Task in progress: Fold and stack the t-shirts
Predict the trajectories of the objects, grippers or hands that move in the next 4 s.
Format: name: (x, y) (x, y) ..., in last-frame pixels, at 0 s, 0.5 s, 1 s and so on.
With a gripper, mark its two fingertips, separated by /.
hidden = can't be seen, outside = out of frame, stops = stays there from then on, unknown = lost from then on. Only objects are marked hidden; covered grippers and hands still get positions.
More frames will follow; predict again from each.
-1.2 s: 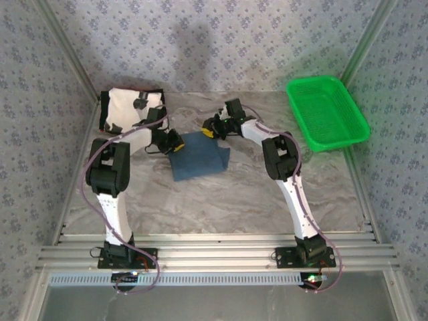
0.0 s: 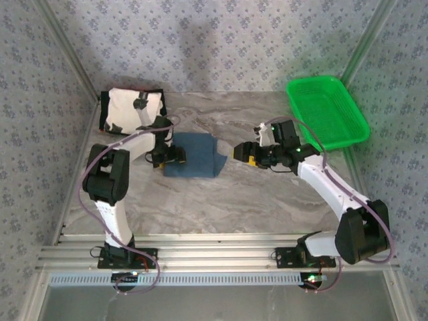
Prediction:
folded blue t-shirt: (193, 155) (192, 143) (182, 112) (165, 94) (145, 100) (138, 105) stops
robot's left gripper: (166, 165)/(182, 161) (186, 150)/(187, 150) (167, 98)/(168, 98) (161, 92)/(163, 92) (135, 95)/(137, 95) (95, 114)/(113, 105) (77, 105)/(99, 93) (106, 177)/(125, 165) (118, 163)/(140, 158)
robot's right gripper: (232, 156)/(244, 160) (234, 157)/(246, 162) (231, 153)/(245, 159) (231, 155)/(245, 161) (229, 159)/(244, 166) (225, 169)/(242, 177) (266, 151)/(286, 158) (289, 171)/(311, 176) (287, 158)/(309, 161)

